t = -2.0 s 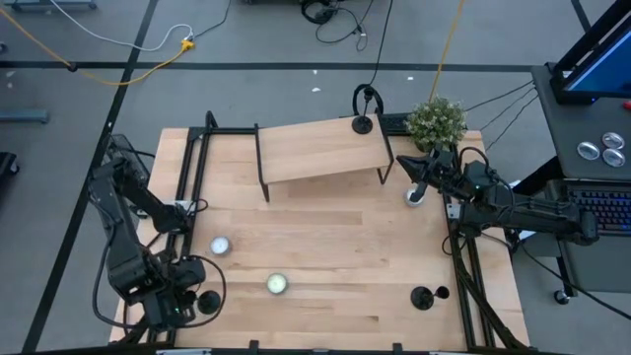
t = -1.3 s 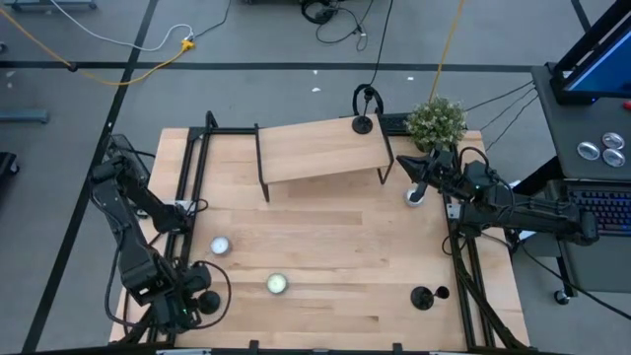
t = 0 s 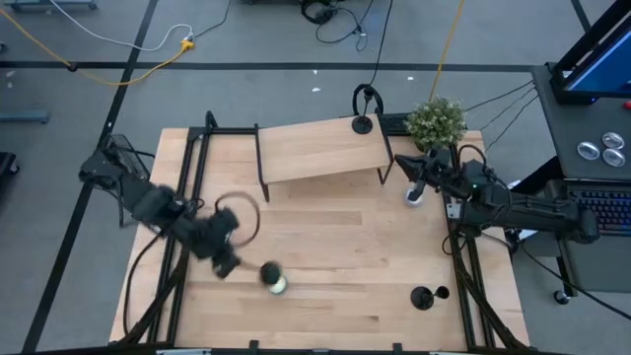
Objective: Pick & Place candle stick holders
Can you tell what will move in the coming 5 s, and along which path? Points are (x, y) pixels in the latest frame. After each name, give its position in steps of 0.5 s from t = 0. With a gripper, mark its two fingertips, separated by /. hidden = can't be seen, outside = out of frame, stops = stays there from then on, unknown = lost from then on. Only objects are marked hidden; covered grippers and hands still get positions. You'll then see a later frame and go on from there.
black candlestick holder: (254, 268) (289, 232) (318, 218) (329, 205) (341, 200) (345, 198) (345, 197) (345, 197) (346, 195) (356, 167) (367, 139)
robot's left gripper: (240, 257)/(241, 258) (273, 222)/(274, 223) (302, 211)/(302, 211) (316, 196)/(316, 196) (327, 191)/(327, 191) (333, 192)/(333, 193) (332, 194)/(332, 194) (331, 187)/(334, 193) (325, 177)/(332, 192) (292, 163)/(298, 180) (276, 163)/(284, 179)
robot's right gripper: (394, 156)/(394, 156) (376, 173)/(376, 172) (341, 191)/(341, 187) (331, 197)/(331, 187) (333, 198)/(334, 184) (333, 197)/(334, 187) (333, 193)/(333, 192) (333, 197)/(333, 197) (333, 194)/(333, 194) (334, 155)/(334, 155) (349, 126)/(349, 126)

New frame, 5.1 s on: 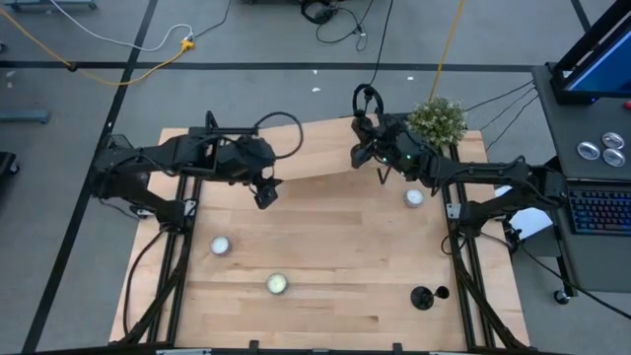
robot's left gripper: (275, 164)/(283, 179) (262, 167)/(270, 180) (261, 168)/(269, 181) (261, 168)/(269, 181) (261, 168)/(269, 181) (261, 168)/(269, 181) (261, 168)/(269, 181) (267, 169)/(275, 182) (284, 190)/(289, 204) (285, 195)/(290, 209) (264, 193)/(268, 206)
robot's right gripper: (354, 125)/(354, 125) (363, 121)/(363, 121) (366, 122)/(366, 122) (370, 124)/(371, 124) (369, 125)/(372, 123) (363, 132)/(375, 124) (371, 149)/(383, 137) (383, 189)/(385, 180) (404, 228)/(404, 227) (430, 251)/(430, 251) (448, 266)/(448, 264)

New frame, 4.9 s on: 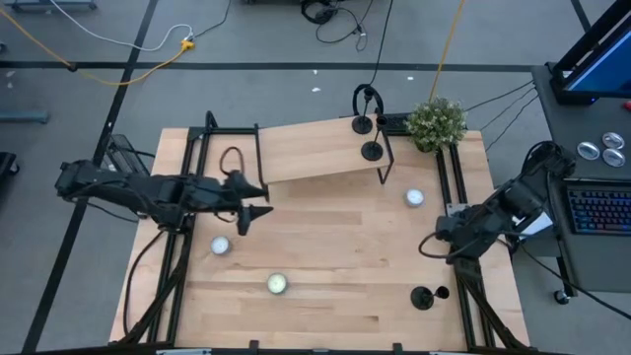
black candlestick holder: (429, 297) (429, 297) (429, 297) (429, 297) (429, 297) (424, 294) (411, 288) (398, 282) (377, 270) (356, 258) (334, 246)
robot's left gripper: (270, 194)/(274, 208) (254, 195)/(256, 208) (254, 195)/(255, 208) (254, 195)/(255, 208) (254, 195)/(255, 208) (253, 195)/(255, 208) (255, 194)/(256, 205) (281, 195)/(281, 207) (317, 208)/(318, 224) (338, 223)/(338, 240) (343, 231)/(343, 247)
robot's right gripper: (448, 264)/(448, 263) (447, 282)/(450, 273) (449, 296)/(453, 286) (445, 299)/(450, 288) (444, 299)/(449, 288) (444, 295)/(448, 287) (442, 291)/(443, 290) (414, 275)/(415, 274) (388, 252)/(388, 251) (365, 242)/(365, 241) (355, 239)/(355, 238)

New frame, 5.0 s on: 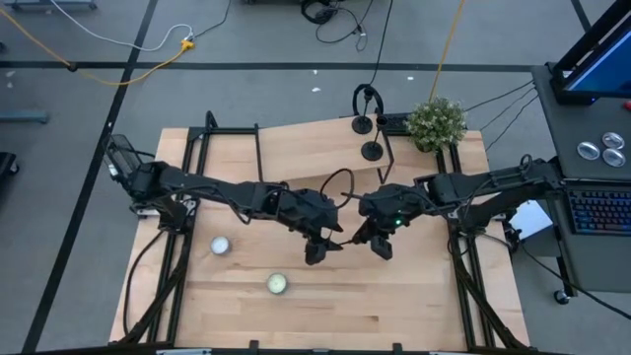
black candlestick holder: (334, 246) (329, 243) (329, 241) (329, 241) (326, 242) (325, 233) (335, 188) (344, 146) (352, 124) stops
robot's left gripper: (343, 231)/(343, 247) (344, 228)/(344, 244) (347, 233)/(347, 248) (348, 237)/(348, 244) (348, 241)/(348, 241) (341, 239)/(341, 239) (357, 192)/(357, 192) (358, 125)/(358, 125) (361, 104)/(361, 104) stops
robot's right gripper: (355, 239)/(355, 238) (350, 236)/(350, 235) (351, 236)/(351, 235) (352, 236)/(352, 235) (352, 236)/(352, 234) (360, 237)/(361, 228) (384, 233)/(385, 229) (390, 235)/(390, 235) (397, 232)/(397, 232) (399, 227)/(399, 227) (399, 227)/(399, 227)

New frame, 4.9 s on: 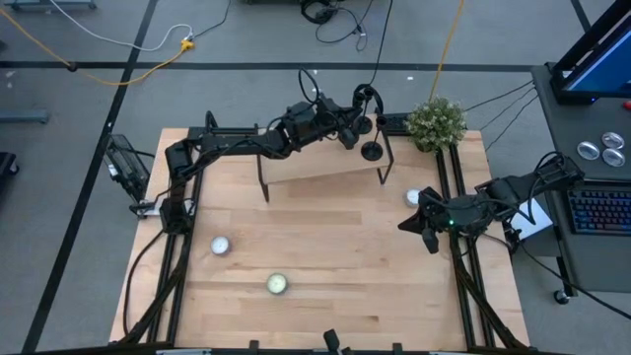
robot's left gripper: (361, 108)/(361, 108) (362, 109)/(362, 109) (363, 111)/(363, 111) (362, 117)/(363, 118) (363, 120)/(364, 122) (354, 114)/(361, 123) (332, 122)/(341, 135) (304, 142)/(312, 155) (281, 150)/(289, 163) (259, 156)/(267, 167) (255, 156)/(263, 167)
robot's right gripper: (399, 227)/(399, 227) (399, 227)/(399, 227) (399, 227)/(399, 227) (401, 227)/(401, 227) (401, 228)/(401, 228) (401, 228)/(401, 228) (401, 228)/(401, 228) (395, 223)/(395, 223) (391, 205)/(392, 201) (389, 210)/(393, 203) (391, 212)/(395, 207)

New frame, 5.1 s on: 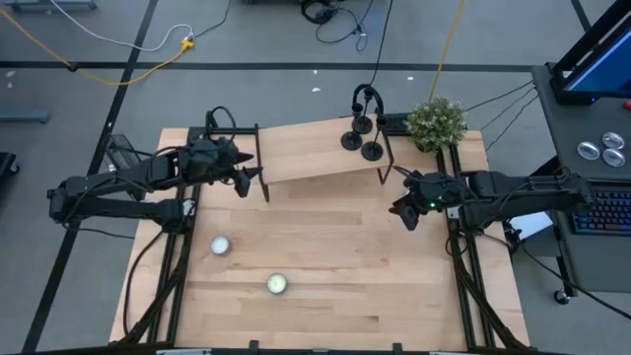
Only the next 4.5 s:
robot's right gripper: (389, 210)/(393, 205) (380, 199)/(381, 192) (395, 186)/(400, 177) (414, 192)/(421, 186) (418, 200)/(428, 189) (417, 206)/(434, 188) (422, 209)/(439, 189) (414, 208)/(431, 189) (412, 200)/(434, 186) (411, 199)/(431, 184)

